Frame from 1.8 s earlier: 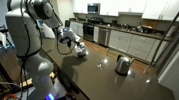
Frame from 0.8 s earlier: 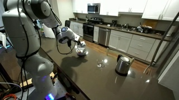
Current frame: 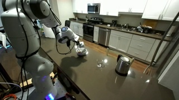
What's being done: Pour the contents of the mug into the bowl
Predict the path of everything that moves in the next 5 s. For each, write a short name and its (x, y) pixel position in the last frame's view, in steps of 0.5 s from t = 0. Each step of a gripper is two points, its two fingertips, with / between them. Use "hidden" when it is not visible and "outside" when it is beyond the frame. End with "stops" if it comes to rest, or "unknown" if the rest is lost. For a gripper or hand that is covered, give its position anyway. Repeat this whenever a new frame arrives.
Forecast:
white mug: (82, 44) (81, 44) (81, 43) (82, 42) (83, 42) (83, 42) (83, 43) (85, 44) (86, 44) (87, 46) (87, 47)
gripper: (79, 44)/(79, 43) (79, 43)/(78, 42) (80, 43)/(80, 42) (80, 40)/(81, 40) (81, 41)/(81, 40) (81, 41)/(81, 40) (82, 42)/(82, 41) (83, 43)/(84, 42) (84, 44)/(84, 43) (84, 46)/(85, 45) (85, 46)/(85, 46)

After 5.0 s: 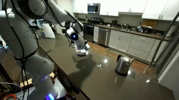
white mug: (87, 47) (88, 50) (89, 50) (89, 51) (90, 53) (91, 54) (92, 56) (92, 56) (92, 57) stops
gripper: (85, 46)/(85, 46) (86, 49)/(86, 48) (87, 49)/(88, 49) (87, 51)/(88, 50) (87, 52)/(88, 51) (89, 53)/(90, 53) (89, 54)/(90, 54) (89, 54)/(90, 54) (89, 54)/(90, 54) (89, 55)/(91, 55) (87, 56)/(93, 55)

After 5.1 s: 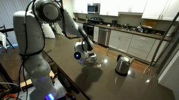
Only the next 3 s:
gripper: (87, 56)/(93, 55) (86, 54)/(92, 51) (86, 50)/(90, 45) (86, 47)/(88, 41) (86, 48)/(87, 42) (88, 47)/(87, 42) (87, 44)/(86, 39)

